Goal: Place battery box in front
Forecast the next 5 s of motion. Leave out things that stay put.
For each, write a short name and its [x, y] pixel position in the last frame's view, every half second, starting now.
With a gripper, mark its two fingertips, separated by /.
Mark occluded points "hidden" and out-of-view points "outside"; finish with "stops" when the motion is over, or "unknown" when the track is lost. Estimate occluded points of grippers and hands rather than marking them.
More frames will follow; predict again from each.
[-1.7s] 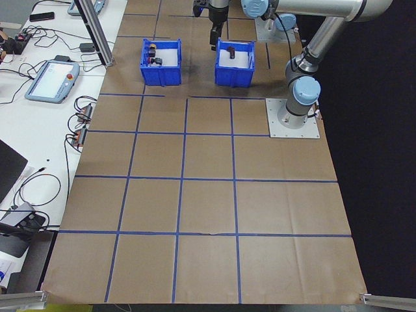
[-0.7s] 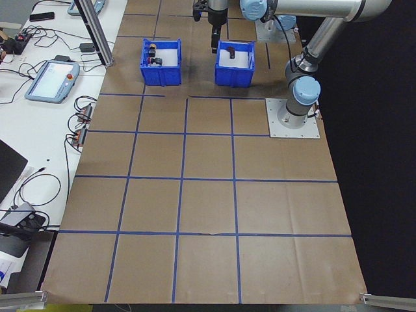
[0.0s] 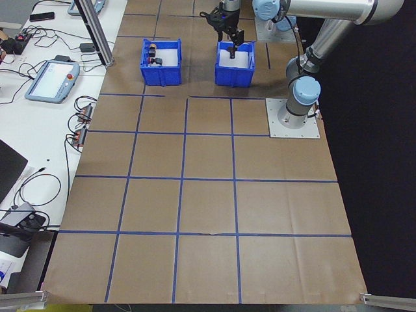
blue bin with push buttons: [161, 62] [161, 62] [161, 62] [161, 62] [161, 62] [161, 62] [161, 62] [160, 55] [156, 39] [152, 23] [155, 11]
blue bin with dark battery: [235, 64] [235, 64] [235, 64] [235, 64] [235, 64] [235, 64] [235, 64] [230, 64] [218, 66] [206, 67] [193, 66]
left gripper: outside outside [153, 21]/[170, 25] [157, 29]/[174, 32] [165, 45]/[182, 46] [171, 55]/[186, 55] [175, 54]/[183, 54] [175, 48]/[179, 48] [171, 32]/[175, 32] [167, 16]/[171, 16] [164, 6]/[168, 6]
right gripper: [236, 48]/[220, 41] [247, 50]/[230, 44] [258, 51]/[240, 48] [262, 54]/[244, 51] [261, 57]/[244, 55] [259, 59]/[245, 58] [256, 60]/[248, 59] [250, 61]/[246, 60] [238, 62]/[234, 62] [227, 64]/[223, 63] [213, 62]/[209, 62]

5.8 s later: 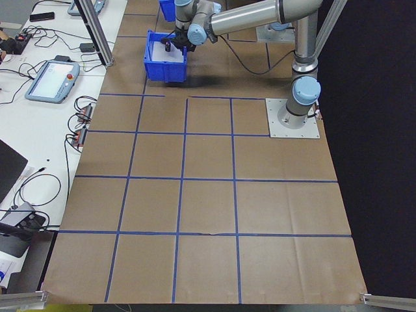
blue bin with push buttons: [177, 1] [190, 1] [203, 1] [208, 8] [212, 17] [216, 26] [219, 34] [222, 43] [220, 50] stops
left gripper: outside outside outside outside outside [230, 18]/[234, 18] [234, 27]/[237, 27] [237, 37]/[241, 37] [234, 43]/[240, 43] outside outside
right gripper: [186, 53]/[182, 53] [184, 52]/[180, 51] [182, 51]/[178, 50] [185, 48]/[183, 45] [191, 44]/[188, 40] [196, 40]/[194, 35] [206, 41]/[205, 35] [216, 41]/[217, 36] stops

